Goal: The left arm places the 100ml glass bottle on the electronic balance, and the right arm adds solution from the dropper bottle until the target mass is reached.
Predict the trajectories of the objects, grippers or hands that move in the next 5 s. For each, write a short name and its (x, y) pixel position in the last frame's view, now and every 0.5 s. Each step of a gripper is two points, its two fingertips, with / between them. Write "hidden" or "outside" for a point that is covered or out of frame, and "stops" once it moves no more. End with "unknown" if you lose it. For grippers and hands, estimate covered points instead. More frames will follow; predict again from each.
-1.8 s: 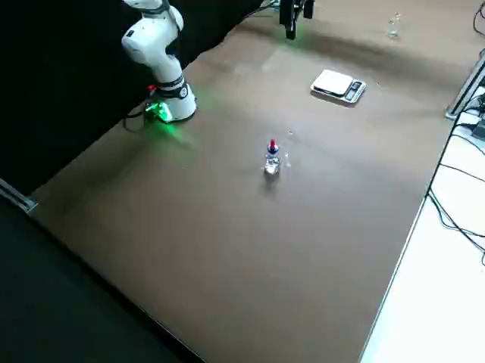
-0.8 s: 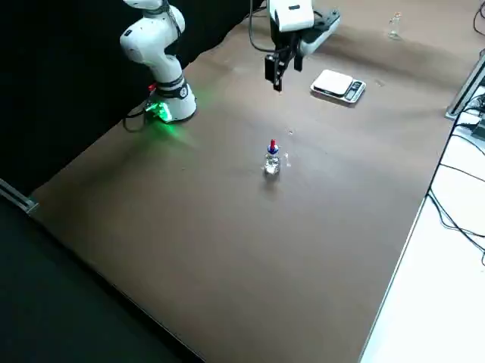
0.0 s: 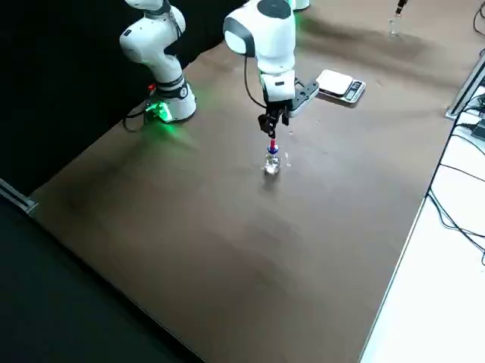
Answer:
clear glass bottle: (394, 26) (394, 26) (394, 26) (394, 26) (394, 26) (392, 27) (384, 29) (377, 30) (352, 50) (338, 63) (333, 70)
robot's left gripper: (398, 11)/(404, 2) (397, 18)/(402, 10) (395, 22)/(399, 16) (395, 22)/(399, 16) (395, 22)/(398, 17) (397, 20)/(400, 16) (401, 6)/(404, 1) (380, 26)/(383, 20) (353, 49)/(356, 44) (333, 59)/(337, 54) (332, 63)/(335, 58)
robot's right gripper: (273, 136)/(285, 124) (267, 147)/(279, 136) (268, 148)/(278, 138) (269, 148)/(276, 141) (270, 147)/(275, 142) stops

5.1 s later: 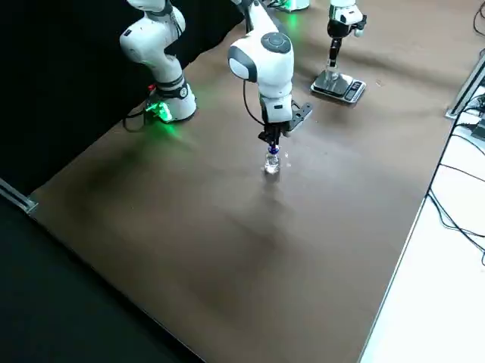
glass dropper with red bulb: (274, 151) (274, 149) (274, 147) (275, 144) (276, 141) (277, 138) (278, 132) (281, 125) (285, 118) (293, 112) (300, 103)
robot's left gripper: (333, 64)/(335, 59) (333, 65)/(334, 59) (339, 63)/(340, 54) (372, 29)/(369, 22) outside outside outside outside stops
robot's right gripper: (273, 145)/(275, 143) (273, 145)/(275, 143) (275, 142)/(276, 140) (276, 137)/(278, 136) (277, 134)/(279, 133) (278, 130)/(280, 128) (278, 124)/(280, 123) (280, 118)/(282, 117) (285, 111)/(287, 109) (293, 104)/(295, 102) (300, 97)/(302, 95)

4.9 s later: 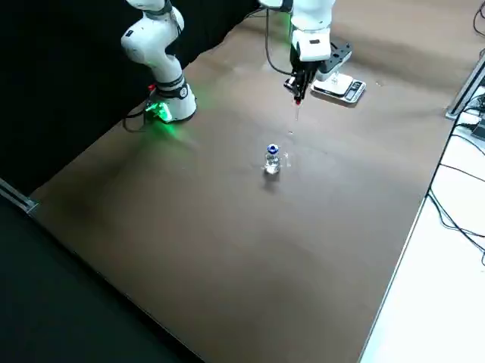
glass dropper with red bulb: (298, 107) (305, 93) (313, 80) (320, 66) (327, 55) (333, 43) (338, 36) (342, 32) (344, 34) (345, 36) (342, 38)
robot's right gripper: (297, 99)/(300, 97) (306, 88)/(308, 86) (314, 73)/(316, 71) (319, 61)/(322, 59) (326, 50)/(328, 48) (333, 34)/(335, 32) (337, 28)/(339, 26) (341, 24)/(343, 23) (342, 25)/(344, 23) (345, 30)/(347, 28) (343, 30)/(345, 28)

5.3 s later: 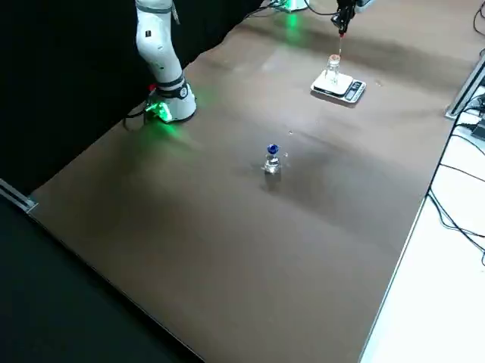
glass dropper with red bulb: (341, 39) (339, 40) (338, 41) (337, 42) (337, 43) (338, 43) (339, 42) (341, 40) (343, 38) (326, 64) (309, 91)
robot's right gripper: (342, 32)/(343, 31) (339, 34)/(341, 33) (338, 37)/(340, 35) (338, 37)/(339, 36) (338, 37)/(339, 36) (338, 37)/(339, 36) (339, 37)/(340, 36) (340, 37)/(341, 36) (343, 31)/(344, 30) (331, 39)/(332, 38) (311, 80)/(312, 79)

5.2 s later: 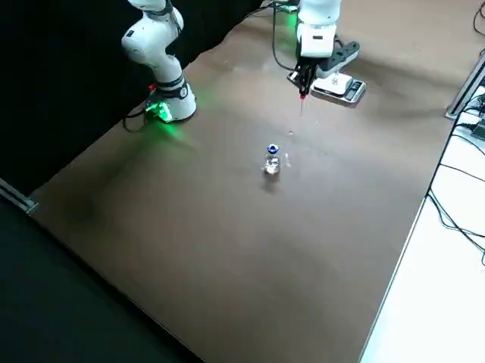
glass dropper with red bulb: (302, 101) (289, 118) (279, 129) (274, 131) (273, 133) (274, 133) (274, 134) (274, 135) stops
robot's left gripper: outside (382, 17)/(386, 10) outside outside outside outside outside outside stops
robot's right gripper: (304, 91)/(305, 91) (287, 117)/(288, 117) (278, 123)/(279, 122) (274, 125)/(275, 124) (274, 125)/(275, 124) (276, 126)/(277, 125) (275, 126)/(276, 126) (274, 127)/(275, 126) (275, 128)/(276, 127) stops

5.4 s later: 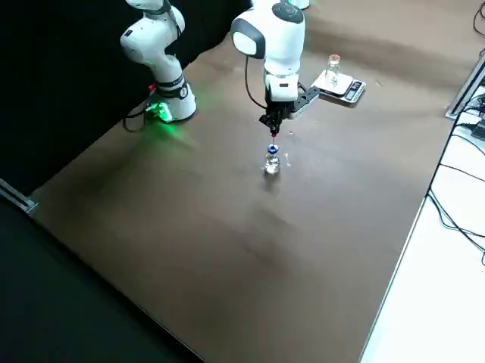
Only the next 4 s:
glass dropper with red bulb: (274, 139) (273, 144) (273, 149) stops
robot's right gripper: (274, 132)/(275, 131) (275, 134)/(276, 133) (273, 136)/(279, 131) (272, 137)/(282, 129) (282, 134)/(294, 123) (292, 126)/(305, 113) (299, 96)/(312, 82) (284, 57)/(299, 42) (280, 43)/(296, 25)

